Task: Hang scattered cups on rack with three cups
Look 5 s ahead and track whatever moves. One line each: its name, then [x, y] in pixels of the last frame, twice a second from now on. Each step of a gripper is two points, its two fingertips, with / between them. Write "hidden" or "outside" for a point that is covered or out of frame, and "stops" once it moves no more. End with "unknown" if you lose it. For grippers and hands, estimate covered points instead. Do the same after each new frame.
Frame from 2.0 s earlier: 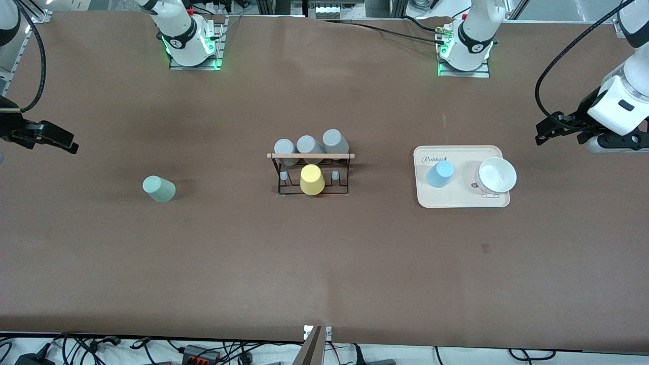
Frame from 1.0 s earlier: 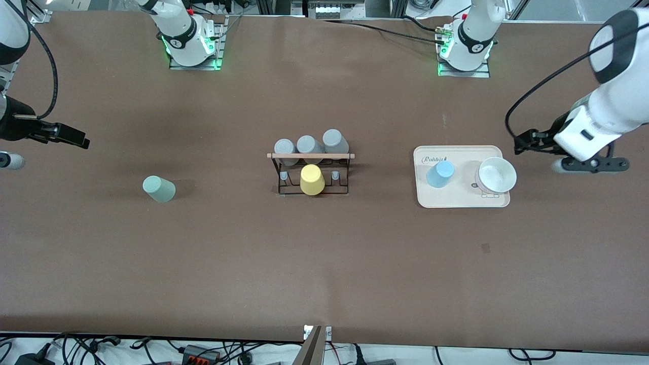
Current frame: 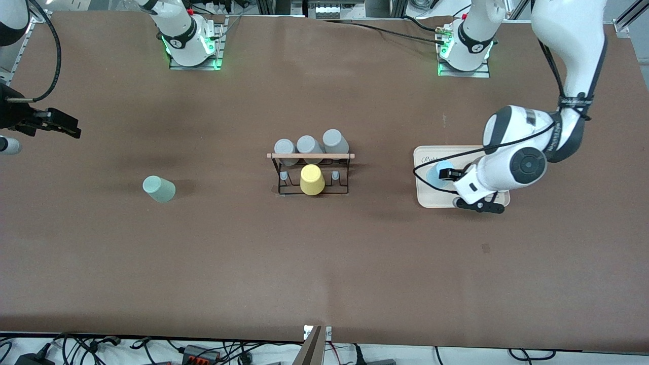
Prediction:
light blue cup: [440, 173] [440, 173] [440, 173] [440, 173] [440, 173] [444, 182] [426, 190] [401, 188] [377, 183] [355, 178] hidden
robot's left gripper: [445, 177]/[473, 181] [436, 173]/[463, 176] [431, 172]/[457, 172] [430, 170]/[456, 170] [432, 170]/[451, 170] [438, 177]/[457, 176] [424, 181]/[447, 182] [384, 170]/[407, 174] [367, 169]/[390, 174] [348, 164]/[370, 169] [336, 165]/[358, 168]

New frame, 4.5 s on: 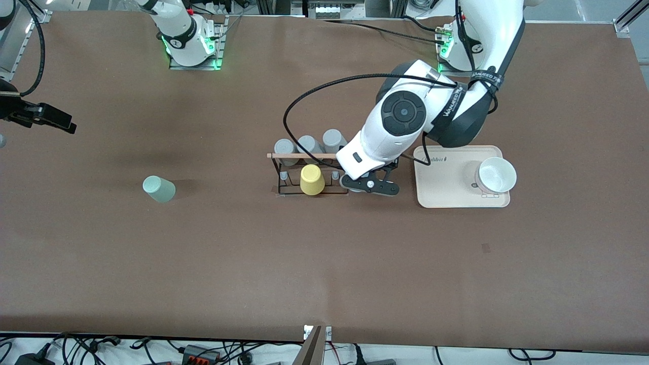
light blue cup: [355, 178] hidden hidden hidden hidden hidden hidden [338, 179] stops
robot's left gripper: [349, 164]/[372, 168] [337, 165]/[359, 168] [333, 163]/[355, 167] [330, 160]/[351, 165] [329, 163]/[350, 167] [326, 166]/[347, 170] [325, 168]/[350, 173] [325, 163]/[356, 169] [389, 185]/[424, 185] [461, 201]/[498, 196] [532, 187]/[574, 184]
robot's right gripper: [33, 124]/[73, 130] [34, 124]/[73, 129] [35, 123]/[74, 129] [35, 123]/[74, 129] [35, 123]/[74, 129] [35, 123]/[74, 129] [38, 122]/[77, 128] [48, 126]/[86, 131] [88, 160]/[122, 162] [119, 177]/[148, 179] [132, 183]/[160, 182]

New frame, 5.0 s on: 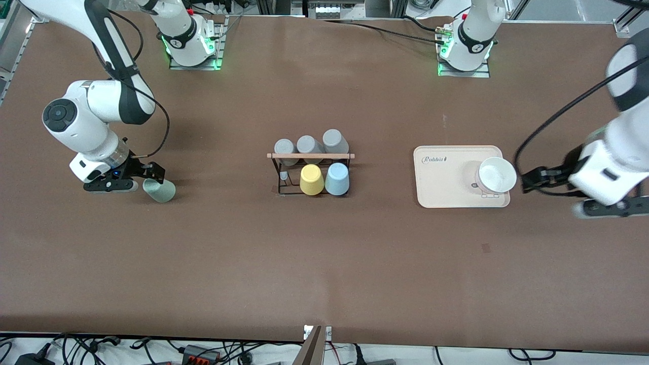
mint green cup: [159, 189] [159, 189] [159, 189] [158, 191] [161, 190] [190, 180] [238, 182] [262, 184] [280, 182] [283, 177] [282, 174]
robot's left gripper: [525, 189]/[567, 186] [555, 162]/[595, 159] [547, 160]/[586, 158] [550, 155]/[589, 153] [549, 155]/[588, 153] [559, 156]/[598, 153] [554, 151]/[593, 148] stops
robot's right gripper: [132, 183]/[160, 182] [135, 187]/[162, 185] [137, 187]/[165, 185] [144, 187]/[163, 186] [141, 187]/[161, 185] [173, 172]/[195, 174] [223, 176]/[245, 180] [250, 181]/[272, 185] [268, 173]/[290, 177] [268, 167]/[289, 171] [267, 166]/[288, 170]

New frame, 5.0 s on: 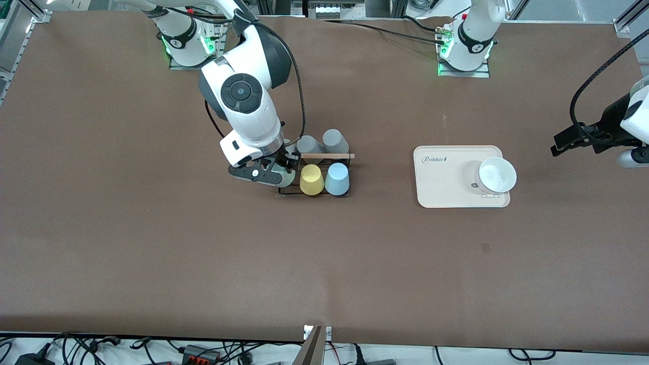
robot's right gripper: [267, 166]/[288, 170] [267, 165]/[291, 170] [260, 166]/[290, 173] [141, 169]/[174, 180] [16, 134]/[51, 147] [25, 133]/[63, 142] [36, 137]/[74, 145] [43, 137]/[79, 144] stops

